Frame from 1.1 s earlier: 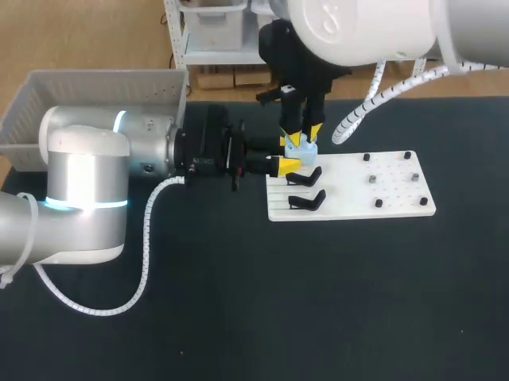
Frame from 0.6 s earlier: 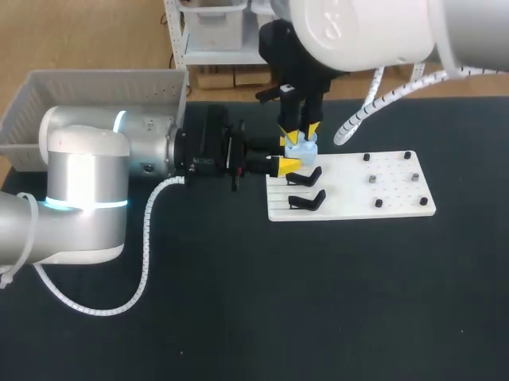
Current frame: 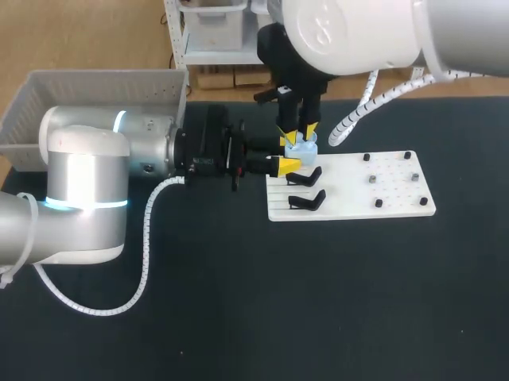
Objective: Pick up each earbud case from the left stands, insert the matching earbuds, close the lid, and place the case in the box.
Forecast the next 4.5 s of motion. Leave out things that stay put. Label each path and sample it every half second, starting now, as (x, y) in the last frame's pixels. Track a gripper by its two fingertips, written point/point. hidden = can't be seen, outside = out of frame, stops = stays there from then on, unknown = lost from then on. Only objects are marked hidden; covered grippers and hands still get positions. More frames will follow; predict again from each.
light blue earbud case: (301, 148) (301, 148) (301, 148) (301, 148) (301, 148) (301, 148) (301, 148) (301, 148) (301, 150) (277, 134)
robot's left gripper: (300, 151)/(300, 161) (300, 151)/(300, 161) (300, 151)/(300, 161) (300, 151)/(300, 161) (300, 151)/(300, 161) (300, 151)/(300, 161) (300, 151)/(300, 161) (300, 151)/(300, 161) (300, 151)/(300, 161) (283, 138)/(284, 148)
robot's right gripper: (294, 141)/(302, 138) (294, 144)/(302, 140) (292, 145)/(301, 141) (292, 147)/(301, 144) (281, 146)/(309, 136) (294, 96)/(346, 100) (307, 110)/(356, 121) (307, 127)/(357, 135) (306, 133)/(356, 140) (329, 95)/(378, 100)

